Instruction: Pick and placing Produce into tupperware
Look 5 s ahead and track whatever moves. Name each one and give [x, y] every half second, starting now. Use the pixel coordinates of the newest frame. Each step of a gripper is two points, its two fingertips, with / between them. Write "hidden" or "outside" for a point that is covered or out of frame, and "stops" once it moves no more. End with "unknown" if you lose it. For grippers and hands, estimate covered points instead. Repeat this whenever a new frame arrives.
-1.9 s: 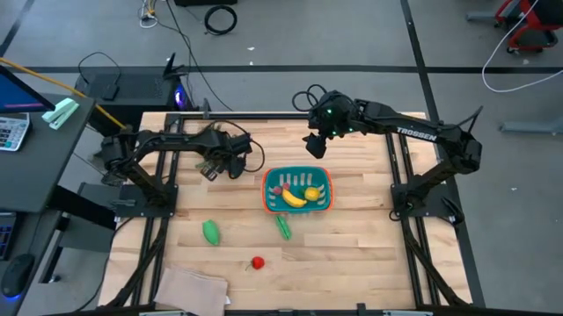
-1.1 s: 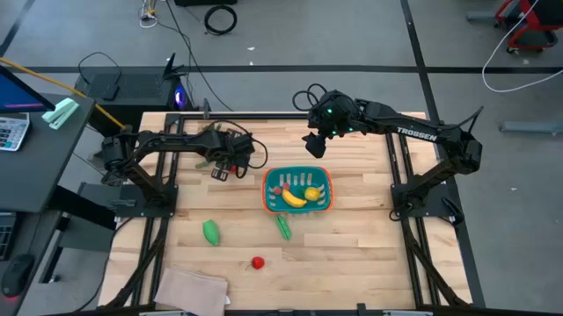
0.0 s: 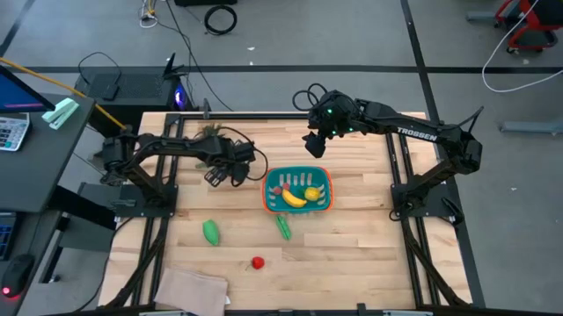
robot's left gripper: [236, 161]/[227, 171] [237, 166]/[228, 175] [234, 165]/[226, 175] [230, 164]/[224, 175] [230, 163]/[224, 174] [229, 161]/[226, 173] [231, 164]/[228, 175] [230, 166]/[226, 177] [227, 168]/[225, 175] [246, 155]/[245, 158] [220, 167]/[223, 176]

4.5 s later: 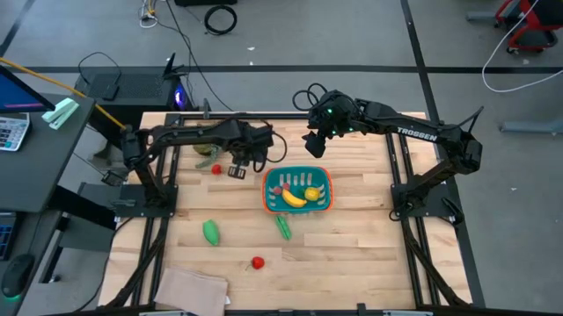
robot's left gripper: [246, 155]/[245, 158] [220, 167]/[223, 176] [209, 170]/[212, 179] [214, 163]/[215, 173] [216, 162]/[217, 173] [205, 169]/[207, 180] [212, 166]/[215, 176] [216, 166]/[219, 177] [220, 166]/[223, 176] [220, 166]/[223, 175] [229, 160]/[229, 172]

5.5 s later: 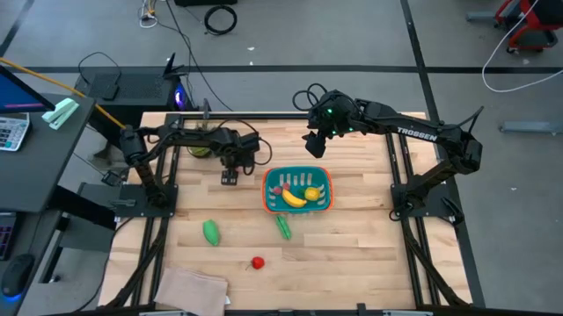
robot's left gripper: [234, 162]/[233, 174] [233, 162]/[232, 174] [233, 161]/[232, 173] [233, 162]/[232, 173] [233, 162]/[233, 171] [262, 153]/[261, 164] [288, 181]/[288, 192] [290, 189]/[291, 201] [284, 181]/[287, 192] [258, 200]/[266, 210] [215, 236]/[228, 239]
robot's right gripper: [303, 137]/[307, 128] [303, 137]/[307, 128] [303, 137]/[307, 128] [303, 137]/[307, 128] [302, 137]/[307, 128] [313, 119]/[320, 110] [327, 102]/[336, 95] stops

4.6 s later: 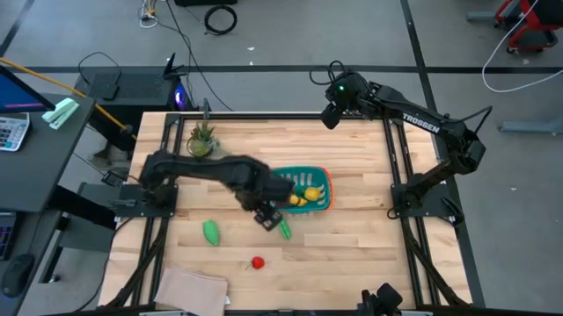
green oval gourd: [211, 233] [211, 233] hidden hidden hidden hidden hidden [213, 223] hidden hidden [292, 180]
robot's left gripper: [253, 206]/[262, 216] [210, 241]/[224, 243] [204, 240]/[216, 238] [204, 234]/[215, 232] [201, 230]/[217, 227] [203, 224]/[219, 221] [207, 225]/[222, 222] [212, 222]/[223, 221] [248, 192]/[259, 193] [283, 161]/[291, 165] [291, 182]/[299, 189]

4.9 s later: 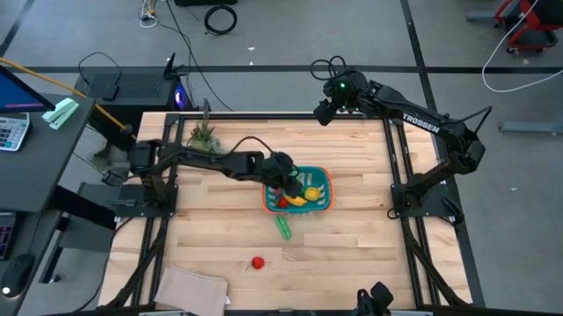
red strawberry: [281, 202] [281, 202] [279, 203] [279, 203] [279, 203] [279, 203] [279, 202] [277, 200] [279, 193] [280, 187] [282, 184]
green oval gourd: [291, 178] [296, 185] [296, 187] [297, 188] [299, 190] [301, 190] [301, 190] [301, 189] [303, 184] [307, 185] [309, 184]
teal basket with orange rim: [297, 190] [297, 190] [297, 190] [297, 190] [297, 190] [297, 190] [297, 190] [298, 189] [299, 184] [301, 180] [302, 177]
purple grapes: [281, 189] hidden hidden [281, 189] [281, 189] [281, 189] [281, 189] [281, 187] [283, 180] [286, 180] [288, 177]
robot's left gripper: [291, 181]/[299, 186] [290, 187]/[298, 194] [290, 185]/[300, 193] [291, 170]/[298, 176] [262, 188]/[267, 194] [222, 209]/[224, 219] [209, 225]/[206, 236] stops
robot's right gripper: [320, 103]/[328, 96] [320, 103]/[328, 96] [320, 103]/[328, 96] [315, 110]/[321, 102] [301, 168]/[300, 160] [291, 221]/[296, 212] [273, 237]/[279, 231] [283, 231]/[292, 223] [282, 229]/[291, 221] [280, 237]/[289, 230] [279, 234]/[288, 228]

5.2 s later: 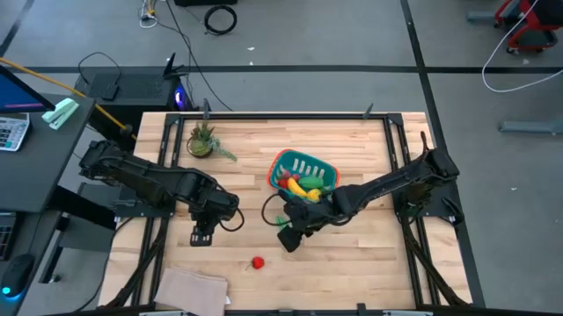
robot's right gripper: [281, 239]/[289, 232] [277, 223]/[285, 217] [277, 228]/[287, 224] [278, 229]/[287, 224] [281, 226]/[291, 220] [279, 234]/[290, 230] [282, 231]/[292, 227] [280, 230]/[290, 226] [278, 233]/[288, 229] [277, 234]/[287, 230] [279, 234]/[283, 232]

